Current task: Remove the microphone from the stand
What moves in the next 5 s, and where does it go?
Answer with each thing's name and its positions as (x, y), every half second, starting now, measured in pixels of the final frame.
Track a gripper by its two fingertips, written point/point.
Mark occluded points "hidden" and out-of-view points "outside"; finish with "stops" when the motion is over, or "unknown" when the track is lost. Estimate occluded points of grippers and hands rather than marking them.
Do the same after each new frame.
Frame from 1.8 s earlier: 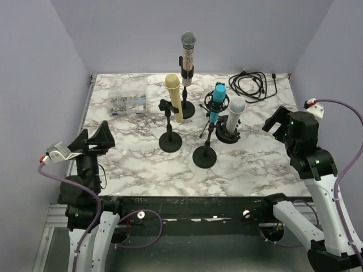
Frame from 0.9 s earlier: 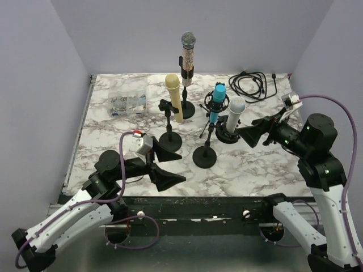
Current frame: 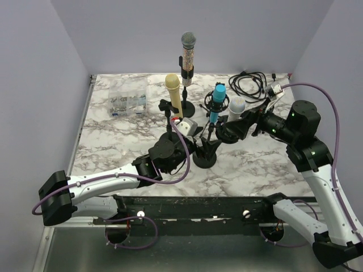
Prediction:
white microphone: (234, 114) (236, 111) (253, 94) (278, 72) hidden (271, 123) (271, 123) stops
robot's left gripper: (204, 128)/(221, 140) (205, 132)/(223, 144) (203, 135)/(218, 149) (196, 138)/(211, 152) (190, 139)/(205, 153) (184, 140)/(200, 153) (183, 140)/(198, 153) (188, 142)/(203, 154) (195, 140)/(209, 149) (201, 136)/(214, 142) (205, 128)/(218, 128)
robot's right gripper: (226, 122)/(239, 113) (226, 119)/(232, 114) (239, 94)/(245, 89) (266, 80)/(273, 85) (267, 111)/(271, 117) (270, 121)/(271, 127) (269, 113)/(273, 130) (271, 109)/(282, 125) (246, 118)/(257, 127) (239, 122)/(248, 126) (236, 126)/(245, 129)

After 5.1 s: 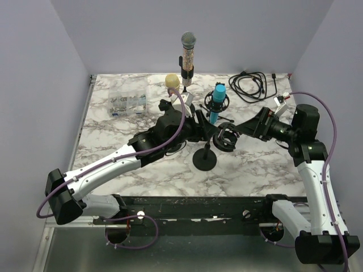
black round-base stand with shock mount: (217, 146) (216, 147) (216, 148) (215, 151) (214, 154) (214, 157) (211, 154) (212, 154) (212, 154) (212, 149) (233, 142)
robot's left gripper: (206, 128)/(217, 128) (211, 128)/(215, 128) (213, 129)/(217, 129) (208, 137)/(212, 137) (207, 141)/(211, 141) (200, 144)/(215, 147) (194, 141)/(211, 148) (195, 143)/(210, 152) (198, 145)/(211, 155) (197, 145)/(211, 155) (193, 143)/(206, 154)
robot's right gripper: (236, 127)/(244, 131) (232, 133)/(239, 136) (232, 132)/(239, 137) (232, 132)/(239, 136) (214, 137)/(224, 140) (213, 140)/(225, 141) (219, 136)/(233, 138) (226, 138)/(235, 138) (224, 141)/(232, 140) (226, 140)/(229, 140) (245, 137)/(247, 137)

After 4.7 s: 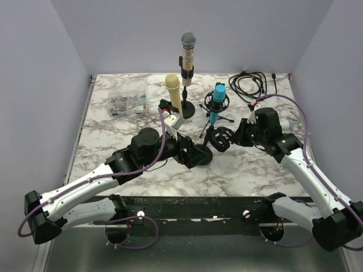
black round-base stand with shock mount: (213, 146) (247, 140) (275, 139) (289, 144) (286, 142) stops
robot's left gripper: (195, 145)/(208, 155) (192, 142)/(206, 153) (188, 142)/(201, 153) (185, 142)/(199, 153) (175, 135)/(190, 148) (169, 132)/(185, 144) (165, 132)/(183, 142) (156, 133)/(176, 141) (155, 151)/(172, 154) (157, 144)/(173, 147) (143, 117)/(158, 120)
robot's right gripper: (232, 138)/(233, 138) (265, 134)/(267, 135) (287, 131)/(289, 132) (305, 139)/(306, 141) (300, 133)/(308, 141) (289, 113)/(303, 124) (232, 113)/(246, 114) (179, 118)/(194, 112) (164, 102)/(186, 97) (168, 94)/(185, 91) (167, 97)/(176, 94)

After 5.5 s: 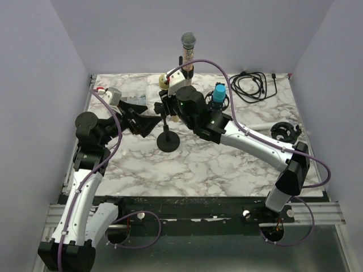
cream microphone: (170, 97) (167, 96) (165, 95) (164, 95) (165, 96) (169, 92) (179, 82) (198, 97) (222, 141) (231, 165) (231, 166)
robot's left gripper: (148, 107)/(161, 116) (150, 102)/(162, 115) (153, 101)/(161, 110) (154, 101)/(162, 110) (156, 105)/(160, 109) (157, 106)/(161, 110) (157, 107)/(162, 112) (159, 107)/(163, 111) (160, 105)/(170, 114) (160, 105)/(172, 115) (158, 96)/(168, 101)
robot's right gripper: (162, 99)/(170, 95) (158, 100)/(165, 95) (156, 99)/(163, 94) (156, 100)/(163, 95) (156, 100)/(163, 95) (159, 98)/(167, 93) (175, 76)/(184, 73) (181, 97)/(189, 93) (214, 143)/(222, 142) (229, 160)/(237, 161) (227, 161)/(235, 162)

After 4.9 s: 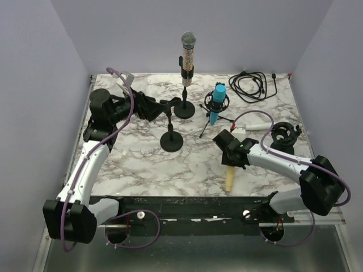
robot's left gripper: (156, 99)/(167, 105) (163, 93)/(170, 96) (164, 95)/(171, 98) (166, 97)/(170, 99) (168, 99)/(171, 101) (170, 104)/(172, 105) (162, 108)/(173, 111) (157, 108)/(172, 114) stops
robot's right gripper: (227, 161)/(235, 162) (226, 160)/(234, 160) (222, 157)/(237, 158) (222, 151)/(238, 153) (223, 146)/(239, 147) (223, 141)/(240, 142) (220, 141)/(237, 142) (215, 122)/(234, 123) (210, 96)/(229, 97) (212, 93)/(226, 93) (213, 89)/(224, 89)

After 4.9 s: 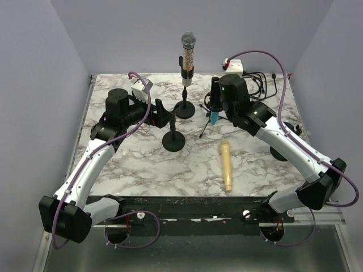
cream microphone: (226, 165) (226, 165) (226, 165) (226, 165) (226, 165) (226, 165) (226, 165) (226, 165) (226, 165) (232, 165) (242, 166)
blue microphone: (217, 104) (219, 90) (223, 77) (233, 83) (223, 151) (219, 166) (216, 167) (217, 168) (217, 168) (221, 169) (224, 170)
robot's right gripper: (213, 92)/(224, 91) (214, 78)/(226, 78) (220, 63)/(233, 63) (237, 63)/(249, 63) (226, 132)/(235, 132) (215, 151)/(225, 151) (210, 145)/(219, 146) (210, 147)/(219, 148) (210, 148)/(218, 149) (214, 149)/(225, 150) (216, 148)/(231, 149)

